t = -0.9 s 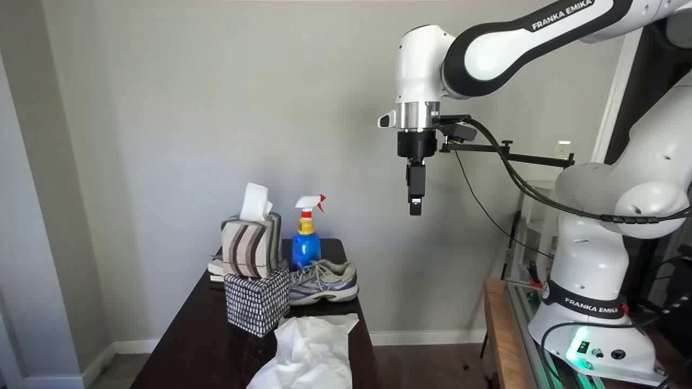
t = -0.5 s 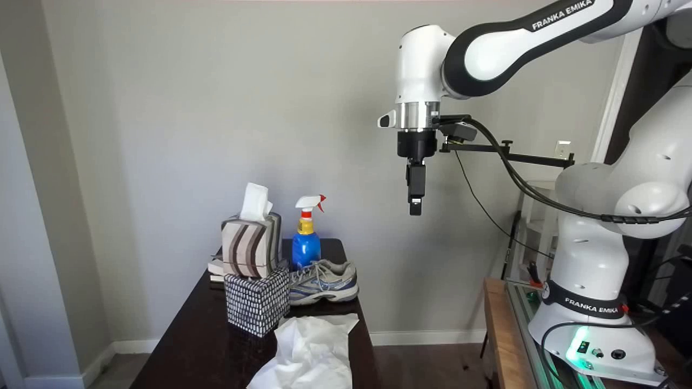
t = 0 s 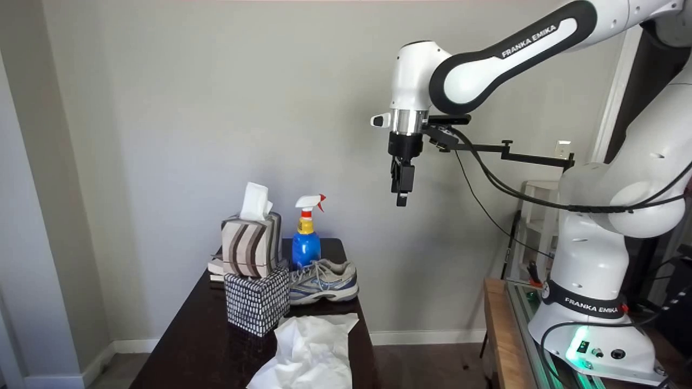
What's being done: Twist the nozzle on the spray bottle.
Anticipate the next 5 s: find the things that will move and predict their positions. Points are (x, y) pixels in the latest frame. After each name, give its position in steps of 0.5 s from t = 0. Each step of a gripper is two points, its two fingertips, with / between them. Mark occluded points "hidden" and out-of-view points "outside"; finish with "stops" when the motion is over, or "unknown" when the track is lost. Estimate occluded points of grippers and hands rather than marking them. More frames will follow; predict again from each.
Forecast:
gripper: (394, 193)/(399, 205) (367, 186)/(376, 197) (339, 181)/(347, 192) (335, 180)/(343, 192) (327, 179)/(337, 196) (324, 173)/(330, 194) (325, 174)/(330, 195) (325, 180)/(328, 201) (324, 187)/(326, 199) (321, 195)/(322, 198) (321, 193)/(324, 204)

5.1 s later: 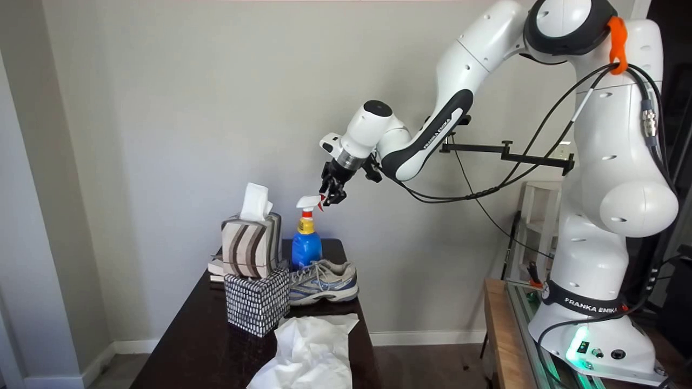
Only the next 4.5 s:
gripper: (321, 193)/(325, 205) (324, 190)/(328, 198) (321, 195)/(325, 204) (321, 197)/(323, 201) (316, 198)/(318, 202) (320, 201)/(322, 204) (331, 204)/(333, 205) (330, 204)/(331, 205) (330, 201)/(333, 203) (342, 170)/(346, 176)

